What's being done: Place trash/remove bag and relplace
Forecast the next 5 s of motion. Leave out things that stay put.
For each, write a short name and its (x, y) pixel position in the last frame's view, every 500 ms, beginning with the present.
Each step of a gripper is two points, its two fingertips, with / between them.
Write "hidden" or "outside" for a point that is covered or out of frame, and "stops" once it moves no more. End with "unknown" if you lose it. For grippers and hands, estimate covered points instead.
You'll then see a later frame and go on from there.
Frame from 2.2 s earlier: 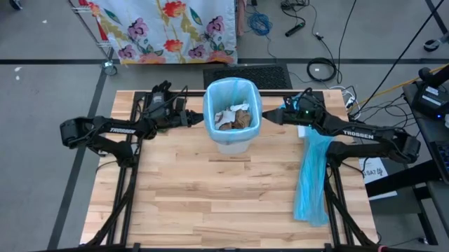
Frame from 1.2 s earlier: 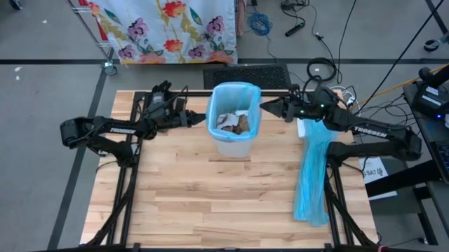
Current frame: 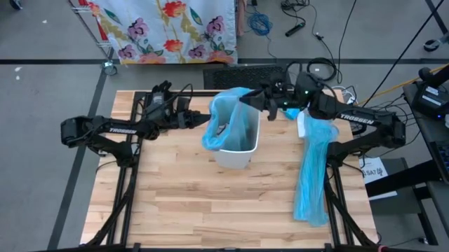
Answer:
robot's left gripper: (213, 117)/(213, 117) (204, 111)/(204, 111) (200, 103)/(200, 103) (213, 113)/(213, 113) (216, 127)/(216, 127) (216, 127)/(216, 127) (212, 127)/(212, 127) (212, 118)/(212, 118) (219, 125)/(219, 125) (220, 128)/(220, 128) (217, 131)/(217, 131)
robot's right gripper: (240, 98)/(240, 98) (246, 102)/(246, 102) (250, 111)/(250, 111) (249, 116)/(249, 116) (253, 138)/(255, 135) (258, 138)/(260, 135) (252, 130)/(255, 128) (235, 124)/(237, 122) (222, 126)/(224, 124) (220, 131)/(222, 129) (222, 130)/(225, 127)

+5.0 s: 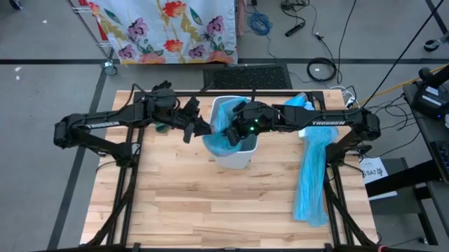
robot's left gripper: (217, 131)/(217, 131) (205, 123)/(205, 123) (207, 127)/(207, 127) (214, 124)/(214, 124) (215, 127)/(215, 127) (211, 127)/(211, 127) (212, 124)/(211, 127) (210, 122)/(210, 126) (213, 121)/(214, 124) (213, 117)/(213, 117) (208, 115)/(208, 115)

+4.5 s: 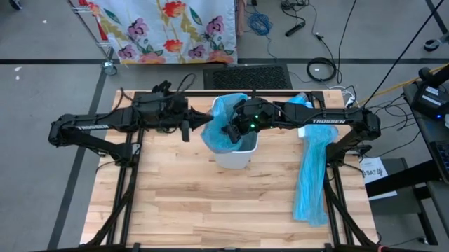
robot's left gripper: (213, 117)/(213, 117) (208, 115)/(208, 115) (211, 116)/(211, 116) (219, 119)/(219, 121) (213, 114)/(213, 117) (210, 115)/(211, 117) (210, 115)/(211, 117) (210, 115)/(211, 117) (210, 115)/(211, 117) (208, 113)/(208, 115) (208, 108)/(208, 110)
robot's right gripper: (223, 128)/(225, 126) (224, 125)/(227, 123) (232, 118)/(234, 116) (236, 119)/(236, 119) (236, 119)/(236, 119) (229, 113)/(229, 113) (223, 114)/(224, 111) (214, 115)/(216, 108) (214, 111)/(214, 110) (218, 111)/(218, 111) (219, 112)/(219, 112)

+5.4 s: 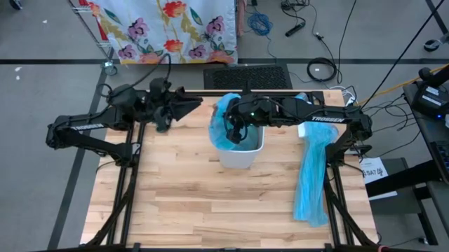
robot's left gripper: (203, 99)/(201, 102) (207, 106)/(206, 109) (208, 106)/(208, 109) (208, 109)/(208, 112) (207, 114)/(207, 116) (206, 115)/(207, 118) (206, 115)/(207, 118) (208, 114)/(208, 117) (220, 120)/(220, 123) (226, 127)/(226, 130) (226, 125)/(226, 128)
robot's right gripper: (223, 115)/(223, 115) (226, 112)/(226, 111) (231, 110)/(233, 106) (245, 113)/(248, 109) (255, 118)/(257, 114) (257, 116)/(259, 113) (262, 109)/(265, 106) (251, 123)/(254, 120) (238, 145)/(240, 141) (241, 146)/(244, 142) (252, 133)/(255, 131)

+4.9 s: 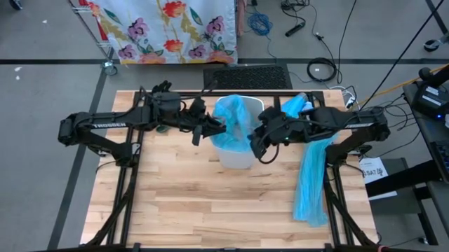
robot's left gripper: (226, 127)/(226, 129) (225, 122)/(225, 125) (225, 117)/(225, 120) (225, 121)/(225, 124) (224, 124)/(224, 127) (224, 123)/(224, 126) (225, 122)/(225, 125) (228, 129)/(228, 132) (228, 129)/(228, 133) (226, 125)/(227, 128) (228, 124)/(227, 128)
robot's right gripper: (248, 136)/(251, 133) (259, 125)/(263, 123) (242, 134)/(245, 131) (237, 134)/(241, 132) (240, 130)/(244, 128) (243, 135)/(246, 133) (243, 135)/(246, 132) (240, 138)/(243, 134) (242, 136)/(245, 133) (247, 121)/(251, 119) (236, 136)/(240, 134)

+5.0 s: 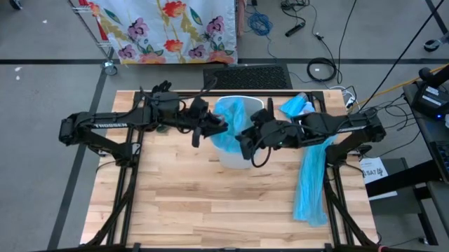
robot's left gripper: (228, 124)/(227, 128) (223, 134)/(223, 138) (205, 127)/(205, 131) (188, 118)/(188, 122) (219, 128)/(219, 132) (234, 137)/(233, 141) (236, 139)/(235, 143) (236, 139)/(235, 143) (236, 138)/(235, 142) (236, 138)/(235, 142) (229, 132)/(228, 136)
robot's right gripper: (236, 136)/(240, 134) (235, 137)/(238, 134) (236, 137)/(239, 135) (235, 137)/(238, 134) (227, 132)/(230, 129) (228, 132)/(231, 130) (231, 130)/(234, 127) (234, 140)/(237, 138) (235, 137)/(236, 136) (221, 125)/(221, 125) (224, 123)/(224, 123)

